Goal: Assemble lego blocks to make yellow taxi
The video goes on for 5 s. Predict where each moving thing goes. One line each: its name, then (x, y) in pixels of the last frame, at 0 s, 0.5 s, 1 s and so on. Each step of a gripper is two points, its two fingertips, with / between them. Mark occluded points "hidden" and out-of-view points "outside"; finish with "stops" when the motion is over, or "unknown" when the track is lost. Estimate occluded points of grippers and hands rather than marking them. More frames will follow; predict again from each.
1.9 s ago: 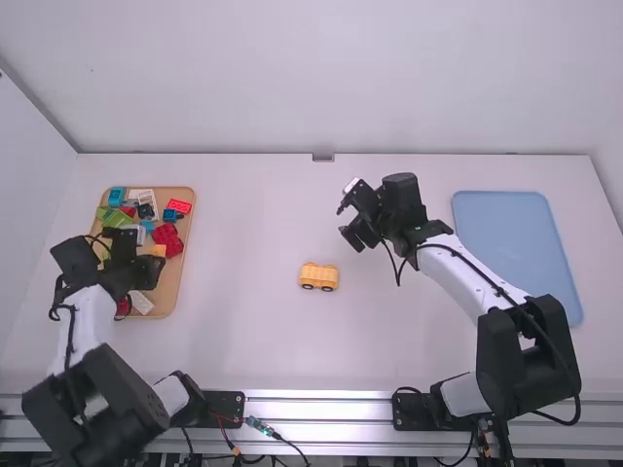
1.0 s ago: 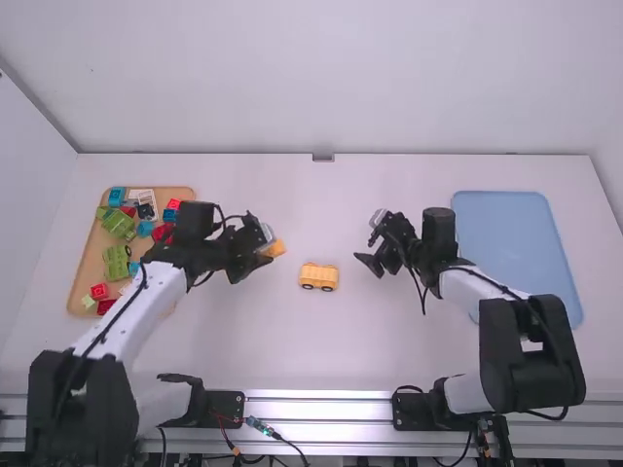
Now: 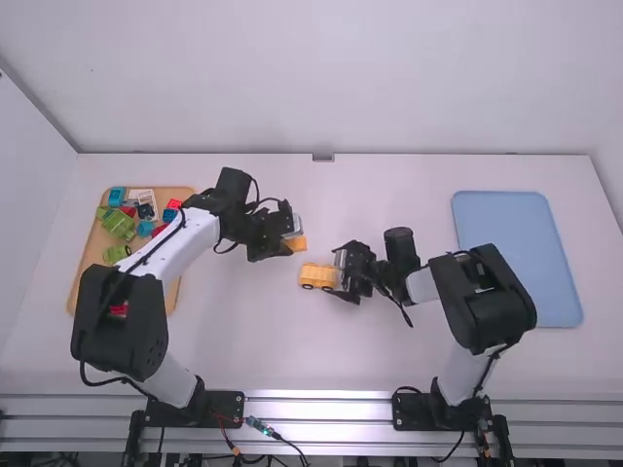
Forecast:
yellow lego block: (295, 244) (295, 248) (294, 251) (295, 255) (297, 258) (299, 261) (301, 264) (302, 265) (304, 267) (310, 271) (303, 262)
robot's left gripper: (290, 241)/(291, 251) (289, 247)/(290, 258) (289, 246)/(291, 257) (295, 256)/(296, 267) (294, 256)/(295, 267) (294, 257)/(295, 267) (297, 261)/(298, 272) (298, 261)/(299, 272) (301, 263)/(301, 274) (305, 264)/(306, 275) (297, 261)/(299, 271)
robot's right gripper: (328, 290)/(333, 252) (323, 294)/(327, 258) (322, 292)/(323, 265) (323, 294)/(325, 261) (316, 294)/(319, 264) (318, 290)/(321, 266) (325, 291)/(327, 263) (321, 291)/(322, 265) stops

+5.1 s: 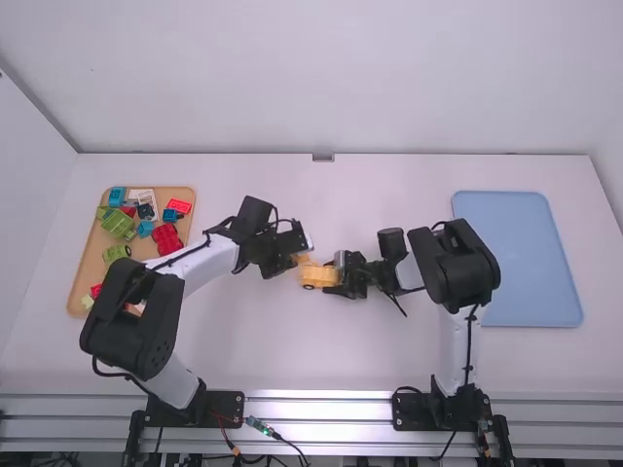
yellow lego block: (301, 259) (275, 270) (279, 280) (279, 282) stops
robot's left gripper: (292, 255)/(295, 265) (268, 275)/(273, 284) (276, 274)/(277, 285) (274, 278)/(275, 289) (276, 278)/(277, 289) (275, 272)/(278, 296) (266, 263)/(278, 295) (269, 256)/(275, 291) (272, 265)/(284, 299) (274, 260)/(283, 294) (275, 266)/(285, 298)

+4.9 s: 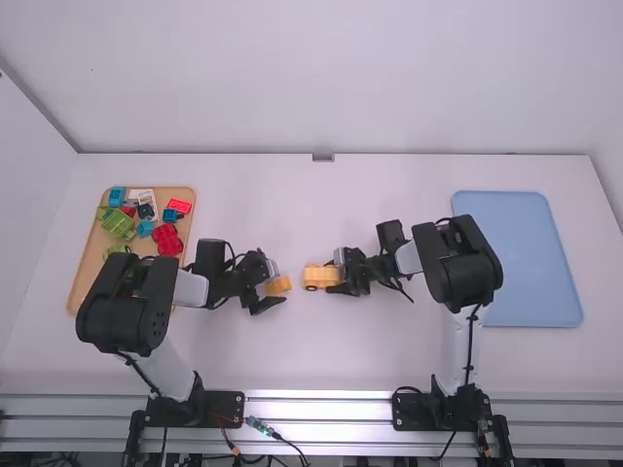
yellow lego block: (277, 285) (278, 285) (278, 283) (278, 283) (278, 282) (279, 281) (279, 281) (281, 265) (308, 266) (318, 271) (320, 271)
robot's left gripper: (275, 264)/(285, 298) (275, 276)/(283, 300) (275, 270)/(282, 290) (274, 275)/(280, 293) (274, 274)/(280, 291) (275, 276)/(280, 290) (277, 278)/(280, 287) (278, 264)/(282, 273) (304, 261)/(305, 271) (317, 265)/(317, 275) (319, 260)/(320, 271)

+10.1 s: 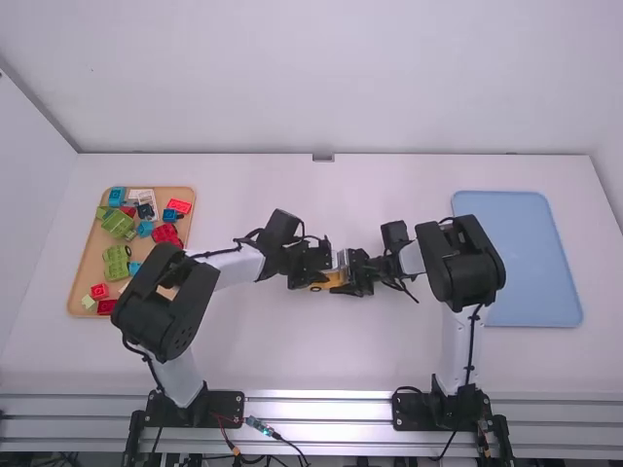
yellow toy car base with wheels: (326, 278) (324, 280) (323, 276) (322, 272) (338, 237) (424, 187) (490, 236) (501, 251) (495, 254) (494, 255) hidden
yellow lego block: (328, 274) (325, 276) (324, 271) (322, 267) (338, 232) (425, 182) (493, 232) (504, 247) (499, 250) (500, 251) hidden
robot's left gripper: (328, 269)/(328, 280) (327, 271)/(328, 294) (324, 265)/(328, 300) (295, 232)/(304, 267) (261, 224)/(286, 249) (251, 242)/(280, 255) (257, 218)/(285, 234) (257, 218)/(285, 234) (259, 220)/(287, 236) (253, 217)/(283, 231) (239, 211)/(273, 222)
robot's right gripper: (329, 288)/(328, 268) (326, 290)/(324, 270) (327, 289)/(325, 268) (326, 286)/(325, 266) (338, 253)/(343, 237) (410, 200)/(430, 192) (475, 239)/(499, 240) (494, 253)/(517, 255) (485, 257)/(508, 260) (474, 246)/(513, 248) (442, 223)/(484, 217)

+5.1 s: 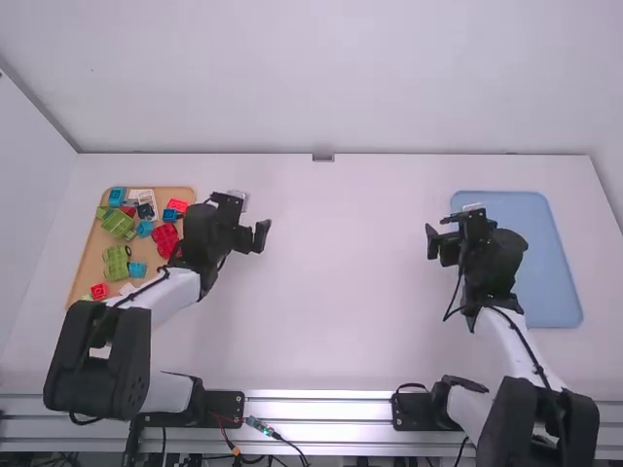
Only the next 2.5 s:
robot's left gripper: (235, 211)/(270, 222) (212, 243)/(244, 247) (209, 303)/(229, 304) (213, 304)/(219, 304) (211, 283)/(211, 283) (205, 273)/(205, 273)
robot's right gripper: (431, 224)/(473, 216) (409, 256)/(442, 250) (419, 308)/(439, 308) (433, 285)/(440, 285) (444, 273)/(444, 273) (449, 268)/(449, 268)

